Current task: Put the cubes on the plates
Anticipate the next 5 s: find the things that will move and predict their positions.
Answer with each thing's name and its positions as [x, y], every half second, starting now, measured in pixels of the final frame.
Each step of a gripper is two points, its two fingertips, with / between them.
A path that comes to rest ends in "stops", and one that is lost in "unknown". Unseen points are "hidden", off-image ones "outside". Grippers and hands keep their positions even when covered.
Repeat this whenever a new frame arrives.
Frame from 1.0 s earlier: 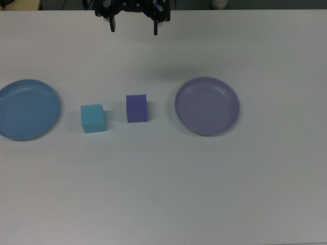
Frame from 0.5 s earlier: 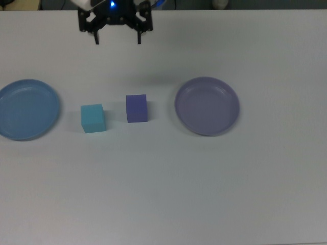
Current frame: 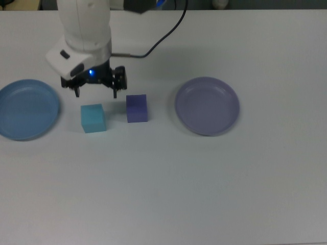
light blue cube: [93, 118] [93, 118] [91, 118] [57, 111] [20, 101] [16, 101] stops
purple cube: [137, 108] [137, 108] [137, 108] [137, 108] [137, 108] [137, 108] [137, 108] [137, 108] [137, 108] [137, 108] [168, 100]
gripper: [80, 94]/[114, 95] [74, 117]/[106, 117] [78, 120]/[105, 120] [59, 114]/[80, 117] [5, 97]/[25, 101] [3, 99]/[32, 105] [52, 86]/[85, 88] [117, 88]/[147, 87] [123, 102]/[151, 103] [127, 107]/[149, 108] [155, 98]/[174, 98]

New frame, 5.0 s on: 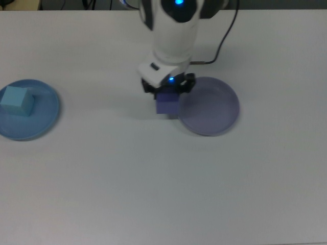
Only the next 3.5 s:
purple cube: [168, 100] [194, 103] [198, 108] stops
gripper: [155, 98]/[174, 98] [187, 97]/[206, 97] [187, 100]/[213, 99] [165, 69]/[198, 72] [118, 34]/[155, 38] [114, 32]/[151, 36] [117, 38]/[153, 41] [117, 38]/[153, 40]

